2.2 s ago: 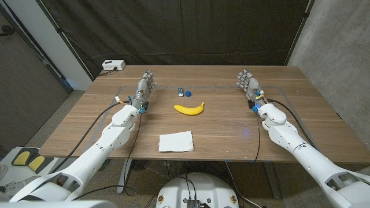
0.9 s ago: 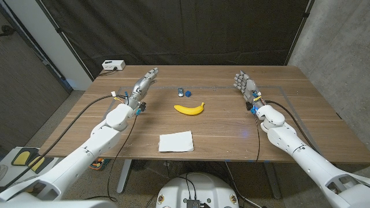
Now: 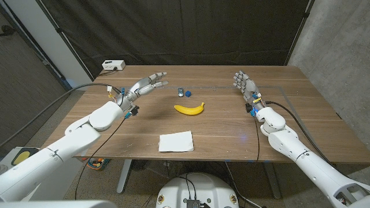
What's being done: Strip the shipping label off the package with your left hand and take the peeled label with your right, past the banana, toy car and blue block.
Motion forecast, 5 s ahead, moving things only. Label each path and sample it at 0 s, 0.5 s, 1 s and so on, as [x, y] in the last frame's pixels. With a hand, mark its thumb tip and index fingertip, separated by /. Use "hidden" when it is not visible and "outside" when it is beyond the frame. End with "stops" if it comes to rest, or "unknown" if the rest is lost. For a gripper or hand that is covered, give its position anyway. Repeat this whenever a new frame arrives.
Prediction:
left robot hand: [168, 83]/[166, 73] [171, 93]/[171, 79] [172, 103]/[174, 86] [171, 115]/[176, 95] [168, 125]/[175, 106] [166, 132]/[174, 115] [164, 139]/[174, 122] [163, 143]/[174, 129] [162, 147]/[173, 133] stops
right robot hand: [234, 84]/[240, 71] [234, 84]/[240, 71] [233, 84]/[239, 71] [233, 84]/[239, 71] [232, 85]/[238, 72] [231, 86]/[238, 74] [232, 87]/[239, 76] [233, 89]/[239, 77] [233, 90]/[240, 79] stops

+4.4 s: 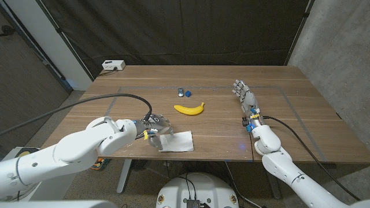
white paper sheet: [176, 142] [176, 142] [174, 141] [167, 139] [161, 137] [158, 134] [162, 131] [167, 127] [173, 123] stops
left robot hand: [161, 149]/[172, 135] [162, 149]/[171, 134] [162, 148]/[169, 133] [160, 146]/[166, 133] [159, 145]/[163, 133] [156, 139]/[160, 127] [157, 135]/[161, 122] [161, 136]/[165, 122] [164, 136]/[169, 122] [166, 134]/[172, 124] [168, 131]/[173, 125]

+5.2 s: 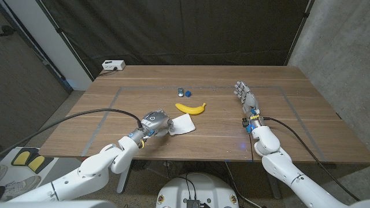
white paper sheet: [180, 125] [182, 114] [180, 100] [182, 90] [192, 86] [196, 84] [198, 84] [200, 85] [202, 86] stops
left robot hand: [168, 130]/[173, 127] [169, 122]/[174, 120] [169, 112]/[174, 109] [172, 103]/[177, 100] [180, 97]/[186, 95] [184, 94]/[190, 93] [186, 92]/[191, 92] [187, 91]/[191, 91] stops
right robot hand: [235, 92]/[242, 81] [235, 93]/[241, 82] [234, 92]/[238, 82] [235, 91]/[234, 82] [234, 87]/[233, 78] [232, 84]/[233, 75] [230, 82]/[231, 73] [228, 82]/[228, 73] [226, 82]/[225, 73] [224, 82]/[223, 73] [220, 83]/[219, 72]

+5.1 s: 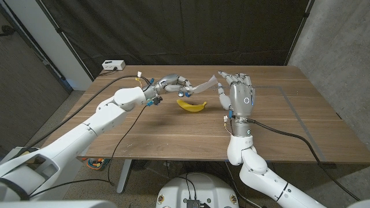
left robot hand: [188, 90]/[193, 90] [189, 88]/[194, 88] [190, 87]/[194, 87] [190, 87]/[194, 87] [189, 86]/[194, 86] [189, 86]/[193, 86] [189, 87]/[193, 87] [190, 88]/[196, 86] [193, 87]/[202, 83] [197, 86]/[207, 83] [199, 85]/[206, 84]

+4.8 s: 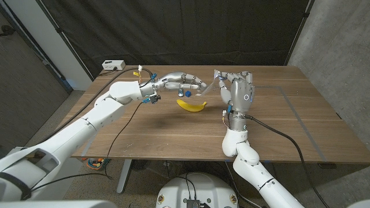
white paper sheet: [210, 86] [208, 86] [206, 87] [204, 88] [203, 89] [203, 93] [203, 93] [203, 91] [204, 89] [203, 81] [205, 77]
left robot hand: [198, 87]/[206, 86] [200, 82]/[206, 81] [202, 78]/[205, 76] [202, 74]/[205, 72] [199, 73]/[204, 72] [198, 73]/[203, 72] [199, 74]/[203, 75] [201, 74]/[205, 74] [203, 74]/[207, 73] [199, 73]/[204, 71] [197, 72]/[202, 70]
right robot hand: [220, 77]/[218, 73] [217, 78]/[214, 74] [214, 79]/[211, 74] [211, 79]/[207, 75] [209, 79]/[206, 75] [209, 79]/[205, 75] [209, 79]/[206, 75] [211, 79]/[208, 74] [213, 78]/[210, 74] [219, 77]/[217, 73] [224, 76]/[222, 73]

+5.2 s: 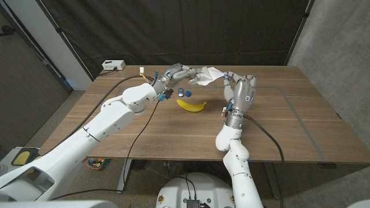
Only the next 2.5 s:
white paper sheet: [207, 76] [208, 76] [208, 76] [209, 77] [217, 80] [216, 101]
right robot hand: [226, 76]/[224, 73] [229, 77]/[227, 74] [230, 78]/[228, 75] [231, 78]/[229, 75] [230, 77]/[236, 66] [227, 77]/[241, 60]

